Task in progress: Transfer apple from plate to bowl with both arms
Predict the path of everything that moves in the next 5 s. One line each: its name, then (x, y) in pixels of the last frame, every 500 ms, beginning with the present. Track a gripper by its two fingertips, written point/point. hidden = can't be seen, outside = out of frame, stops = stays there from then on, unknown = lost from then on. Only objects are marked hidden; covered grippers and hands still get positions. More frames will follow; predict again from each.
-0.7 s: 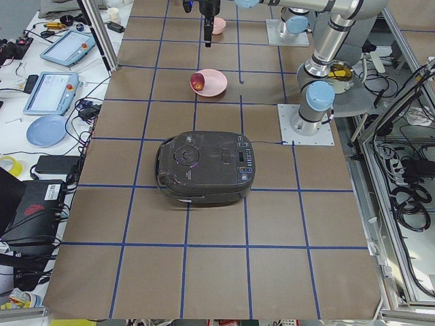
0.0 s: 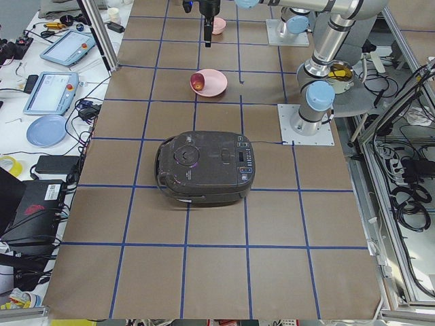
red apple: (198, 81) (198, 81) (198, 81) (198, 81) (198, 81) (198, 81) (198, 81) (195, 76) (195, 66) (197, 51) (200, 37)
left gripper: (208, 47)/(208, 42) (207, 48)/(207, 43) (206, 49)/(206, 44) (202, 56)/(202, 51) (194, 71)/(194, 65) (196, 79)/(196, 72) (199, 87)/(199, 79) (196, 82)/(196, 75) (197, 71)/(197, 65) (200, 57)/(200, 51) (204, 42)/(203, 37)
right gripper: outside outside outside outside outside outside (209, 7)/(209, 3) (213, 21)/(212, 17) (214, 27)/(214, 23) stops

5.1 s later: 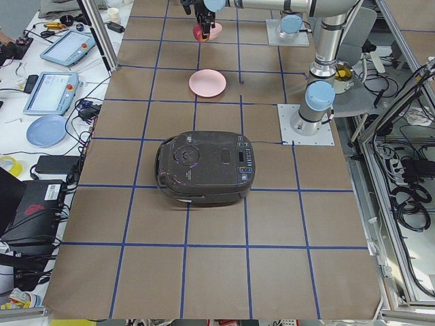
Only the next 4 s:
red apple: (200, 33) (201, 33) (203, 34) (208, 38) (213, 41) (213, 47) (214, 50) stops
small pink bowl: (212, 31) (215, 42) (217, 51) stops
left gripper: (205, 38)/(204, 33) (205, 38)/(204, 33) (207, 40)/(206, 34) (212, 43)/(210, 37) (217, 46)/(213, 41) (214, 46)/(211, 41) (210, 43)/(208, 38) (206, 40)/(205, 35) (209, 37)/(208, 33)
right gripper: (213, 28)/(213, 25) (216, 39)/(216, 37) (218, 47)/(217, 44) (218, 44)/(217, 41) (218, 42)/(217, 38) outside outside outside outside

